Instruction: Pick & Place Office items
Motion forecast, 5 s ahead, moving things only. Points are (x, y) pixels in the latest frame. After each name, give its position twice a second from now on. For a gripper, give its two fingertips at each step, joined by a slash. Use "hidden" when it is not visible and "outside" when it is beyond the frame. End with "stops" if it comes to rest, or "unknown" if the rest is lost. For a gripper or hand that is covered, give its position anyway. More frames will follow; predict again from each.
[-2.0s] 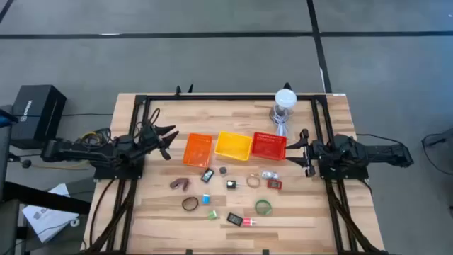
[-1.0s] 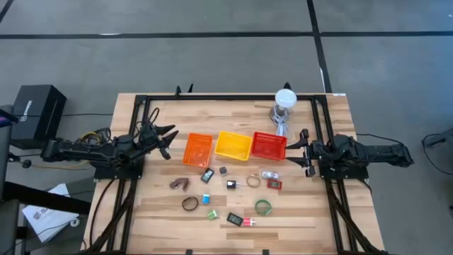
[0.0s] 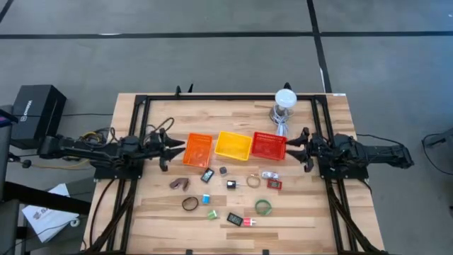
brown staple remover: (180, 184) (180, 184) (180, 184) (180, 184) (180, 184) (180, 184) (181, 184) (183, 186) (190, 176) (200, 147) (200, 147)
robot's left gripper: (186, 143)/(186, 148) (196, 153)/(197, 158) (188, 166)/(189, 172) (182, 176)/(183, 184) (181, 175)/(182, 185) (179, 176)/(180, 182) (179, 181)/(179, 181) (181, 184)/(181, 184) (191, 169)/(191, 169) (200, 143)/(200, 143) (200, 140)/(200, 140)
robot's right gripper: (285, 148)/(285, 141) (286, 133)/(289, 127) stops

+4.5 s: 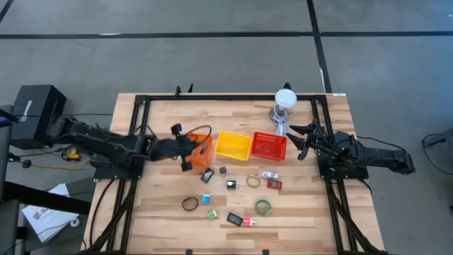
robot's right gripper: (287, 133)/(290, 126) (287, 133)/(290, 126) (287, 133)/(289, 126) (286, 135)/(288, 128) (283, 145)/(283, 138) (267, 154)/(267, 145) (239, 168)/(239, 159) (231, 187)/(229, 178) stops

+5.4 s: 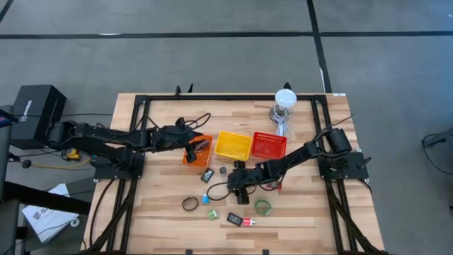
black and white plug adapter: (232, 184) hidden hidden hidden hidden hidden hidden hidden hidden hidden (235, 149)
robot's right gripper: (229, 191)/(228, 182) (229, 189)/(229, 183) (230, 187)/(230, 181) (236, 176)/(235, 169) (235, 147)/(235, 141) (230, 149)/(231, 143) (231, 149)/(232, 142) (231, 150)/(232, 142) (231, 154)/(231, 145) (239, 155)/(239, 145) (251, 172)/(251, 161)

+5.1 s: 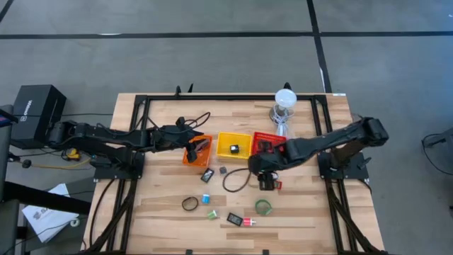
robot's right gripper: (255, 174)/(255, 163) (269, 180)/(269, 170) (266, 179)/(266, 169) (264, 177)/(265, 167) (265, 177)/(266, 168) (266, 178)/(267, 169) (267, 176)/(267, 172) (266, 176)/(267, 173) (266, 161)/(266, 157) (266, 142)/(266, 138) (263, 143)/(264, 139)

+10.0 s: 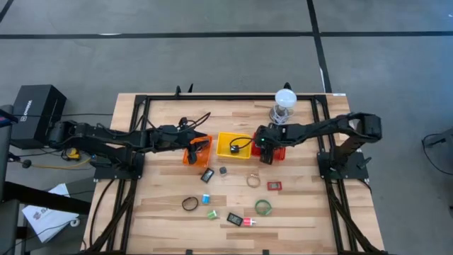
small silvery stapler: hidden hidden hidden hidden (247, 147) (231, 150) (229, 149) (229, 149) (228, 150) (219, 147) (205, 144)
robot's left gripper: (207, 135)/(208, 140) (207, 135)/(209, 140) (207, 135)/(209, 140) (209, 137)/(210, 142) (219, 147)/(219, 154) (224, 145)/(224, 157) (227, 145)/(227, 156) (227, 149)/(227, 152) (227, 149)/(227, 152) (220, 145)/(220, 149) (207, 140)/(208, 144)
robot's right gripper: (260, 150)/(263, 141) (260, 149)/(261, 143) (261, 150)/(262, 147) (261, 150)/(262, 147) (240, 149)/(240, 146) (227, 151)/(227, 148) (225, 151)/(225, 147) (225, 152)/(225, 147) (227, 156)/(228, 151) (228, 158)/(228, 153) (230, 159)/(230, 154)

